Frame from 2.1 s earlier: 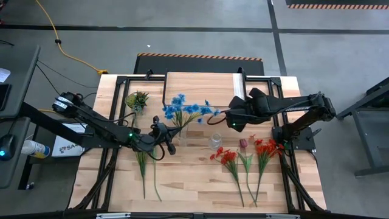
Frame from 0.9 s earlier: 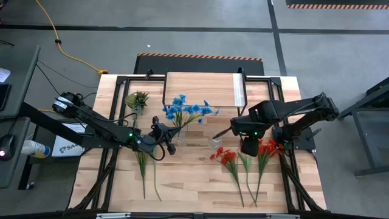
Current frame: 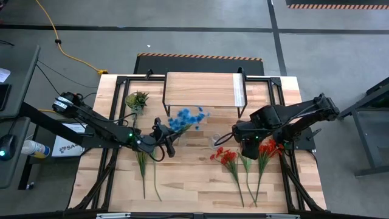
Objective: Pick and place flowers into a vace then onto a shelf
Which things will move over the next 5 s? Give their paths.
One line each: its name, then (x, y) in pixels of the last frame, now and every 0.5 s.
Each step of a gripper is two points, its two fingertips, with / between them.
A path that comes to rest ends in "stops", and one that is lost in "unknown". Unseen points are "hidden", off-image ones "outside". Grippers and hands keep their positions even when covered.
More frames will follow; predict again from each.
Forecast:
robot's left gripper: (181, 130)/(183, 133) (181, 130)/(183, 134) (178, 129)/(179, 133) (171, 131)/(172, 135) (159, 149)/(160, 152) (140, 166)/(143, 167) (135, 169)/(138, 170) (135, 170)/(139, 171) (137, 169)/(140, 170) (137, 169)/(144, 170) (140, 173)/(147, 175)
robot's right gripper: (249, 144)/(251, 138) (249, 144)/(251, 138) (250, 144)/(251, 138) (250, 144)/(251, 138) (249, 142)/(250, 136) (248, 140)/(250, 135) (247, 137)/(249, 131) stops

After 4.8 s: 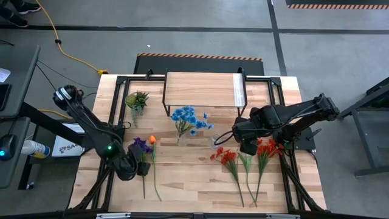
purple flower bunch: (142, 159) (142, 159) (142, 159) (140, 157) (139, 155) (138, 153) (132, 134) (139, 116) (126, 92) (108, 70) (100, 62)
robot's left gripper: (141, 172)/(148, 174) (138, 175)/(146, 176) (138, 173)/(146, 175) (138, 172)/(144, 173) (138, 172)/(140, 173) (135, 167)/(137, 168) (132, 152)/(134, 152) (145, 137)/(146, 138) (142, 115)/(143, 116) (129, 91)/(130, 93) (124, 83)/(125, 85)

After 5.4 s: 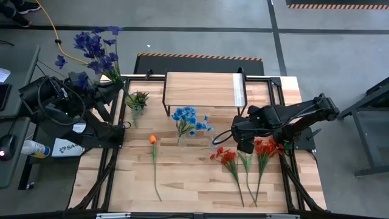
purple flower bunch: (98, 61) (114, 78) (131, 98) (145, 127) (133, 147) (143, 137) (144, 125) (140, 117) (131, 108) (134, 110) (138, 114)
robot's left gripper: (124, 83)/(125, 85) (128, 89)/(129, 91) (146, 117)/(147, 119) (158, 139)/(159, 141) (155, 154)/(156, 157) (161, 143)/(163, 145) (160, 131)/(162, 133) (157, 124)/(158, 125) (149, 116)/(150, 117) (151, 118)/(152, 119) (157, 124)/(158, 125)
robot's right gripper: (243, 134)/(244, 128) (242, 134)/(244, 128) (233, 135)/(234, 129) (232, 136)/(233, 130) (232, 137)/(233, 130) (232, 137)/(233, 130) (232, 137)/(233, 131) (231, 136)/(233, 130) (229, 134)/(231, 128) stops

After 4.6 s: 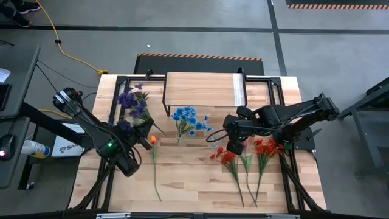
purple flower bunch: (135, 111) (139, 114) (144, 114) (160, 112) (159, 112) (158, 112) (161, 113) (167, 114) (168, 116) (169, 118) (171, 121)
robot's left gripper: (152, 120)/(153, 121) (158, 125)/(159, 126) (162, 125)/(163, 126) (173, 121)/(174, 123) (170, 121)/(172, 122) (171, 122)/(172, 123) (173, 121)/(175, 122) (175, 123)/(177, 124) (175, 124)/(178, 126) (176, 126)/(179, 129) (174, 125)/(179, 129)

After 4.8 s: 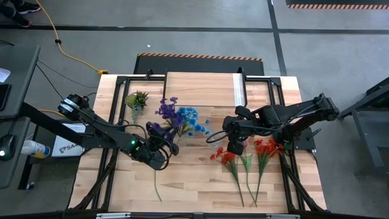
purple flower bunch: (169, 119) (173, 124) stops
robot's left gripper: (175, 125)/(179, 129) (173, 129)/(179, 134) (166, 135)/(172, 141) (161, 145)/(165, 151) (156, 156)/(161, 161) (154, 161)/(158, 166) (153, 163)/(158, 167) (149, 166)/(154, 170) (149, 167)/(155, 169) (153, 164)/(160, 163) (151, 161)/(158, 160)

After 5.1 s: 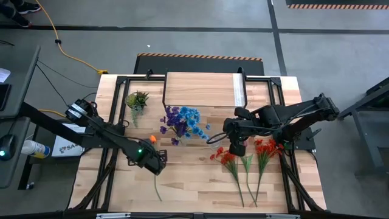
orange tulip: (154, 166) (154, 166) (154, 166) (154, 166) (154, 166) (155, 166) (150, 174) (145, 177) (143, 169) (146, 172) (148, 174)
robot's left gripper: (149, 160)/(156, 159) (150, 158)/(157, 157) (150, 157)/(157, 157) (150, 158)/(157, 157) (152, 158)/(155, 158) (151, 159)/(153, 159) (149, 163)/(150, 163) (144, 166)/(145, 166) (142, 157)/(144, 157) (147, 160)/(148, 160) (153, 165)/(154, 165)

